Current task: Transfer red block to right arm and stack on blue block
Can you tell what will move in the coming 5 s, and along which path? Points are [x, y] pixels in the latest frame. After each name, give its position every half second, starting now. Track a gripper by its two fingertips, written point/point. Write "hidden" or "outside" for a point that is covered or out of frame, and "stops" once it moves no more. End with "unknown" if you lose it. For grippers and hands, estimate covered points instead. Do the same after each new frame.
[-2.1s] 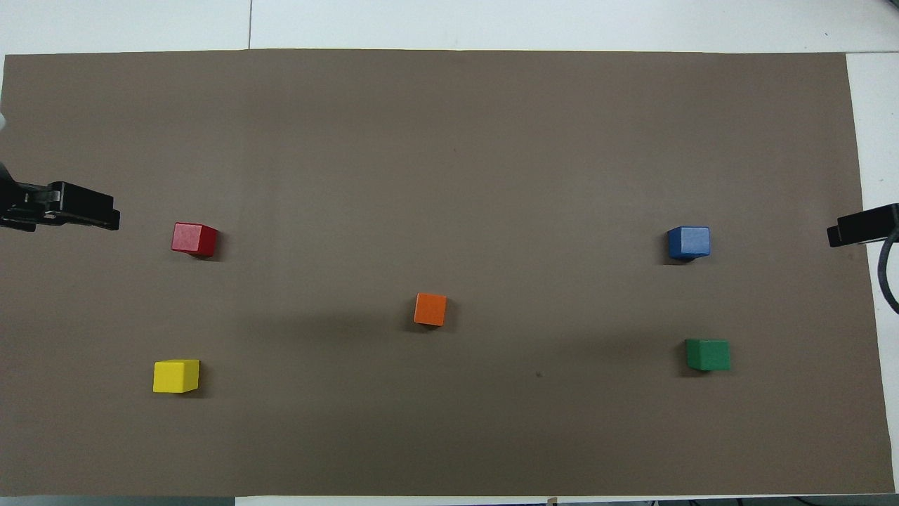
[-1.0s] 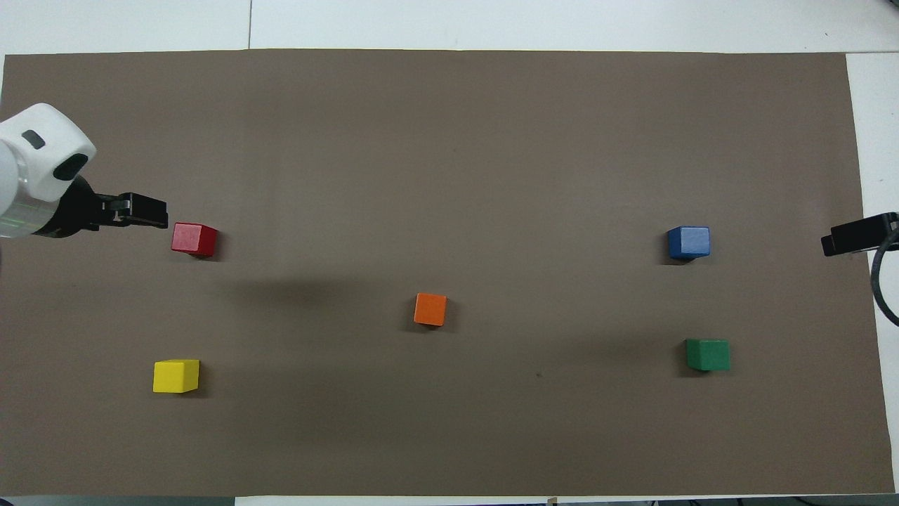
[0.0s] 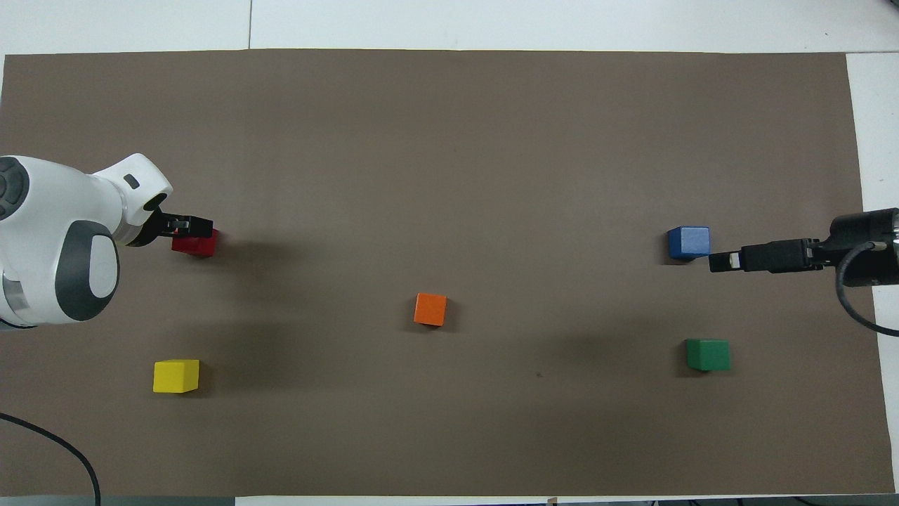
red block: [195, 239] [195, 239] [214, 245] [250, 256] [413, 312] [438, 295] [443, 302] [448, 315] [447, 319] stops
robot's left gripper: [205, 230]/[154, 228] [216, 234]/[169, 232] [214, 230]/[186, 237] [265, 233]/[238, 263] [413, 287]/[405, 335] [439, 273]/[441, 320] [444, 281]/[447, 328] [447, 296]/[451, 342] [447, 296]/[451, 342] [444, 295]/[448, 343] [385, 283]/[392, 369]
robot's right gripper: [740, 261]/[709, 263] [677, 264]/[674, 267] [588, 284]/[610, 283] [560, 288]/[607, 285] [496, 292]/[549, 287] [457, 322]/[517, 314] [449, 323]/[514, 316] [426, 327]/[493, 324] [423, 328]/[463, 328] [422, 328]/[460, 328] [417, 326]/[454, 327]

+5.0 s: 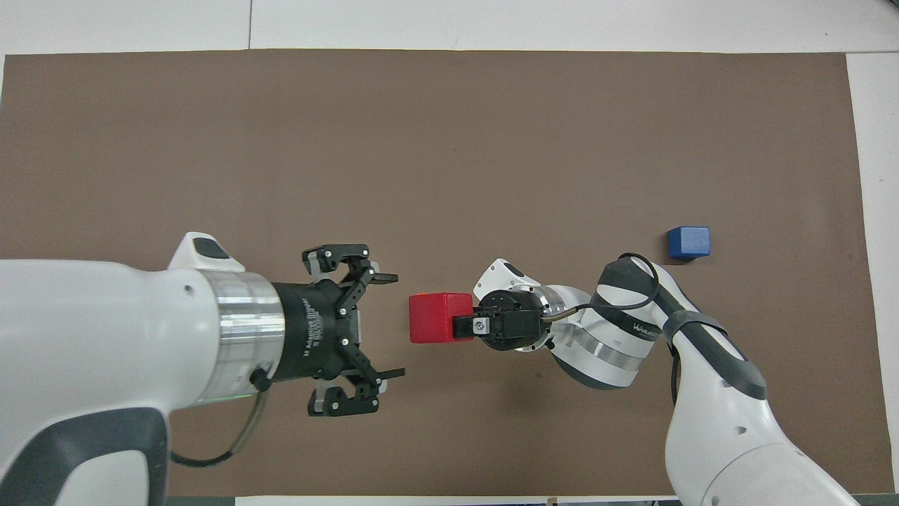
red block: [441, 318] [448, 299] [490, 279] [560, 287] [646, 287] [722, 269] [735, 240] [706, 229] stops
robot's left gripper: [385, 283]/[392, 369] [266, 264]/[243, 343] [189, 257]/[129, 303] [138, 247]/[58, 267] [145, 254]/[65, 270] [151, 223]/[77, 236] [156, 230]/[79, 241] [131, 242]/[54, 247] [124, 250]/[46, 255] [124, 235]/[45, 241] [120, 234]/[41, 241]
robot's right gripper: [417, 326]/[454, 327] [415, 309]/[451, 308] [462, 280]/[493, 274] [543, 303]/[552, 300] [628, 318]/[612, 326] [741, 271]/[707, 279] [748, 243]/[711, 248] [720, 230]/[687, 232] [710, 231]/[679, 232] [714, 231]/[683, 231] [720, 234]/[681, 235]

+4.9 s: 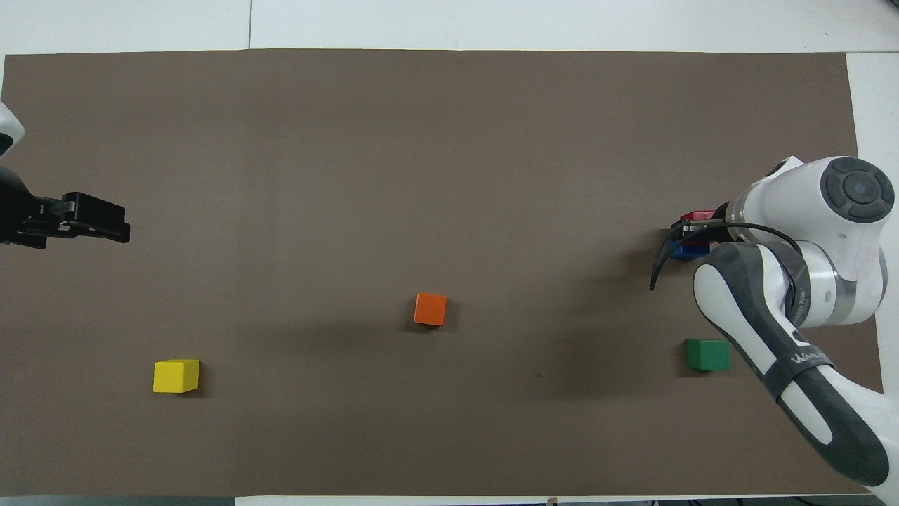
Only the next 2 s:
robot's right gripper: [720, 234]/[681, 235] [746, 224]/[689, 224] [811, 199]/[742, 204] [878, 231]/[797, 240] [894, 241]/[814, 250]

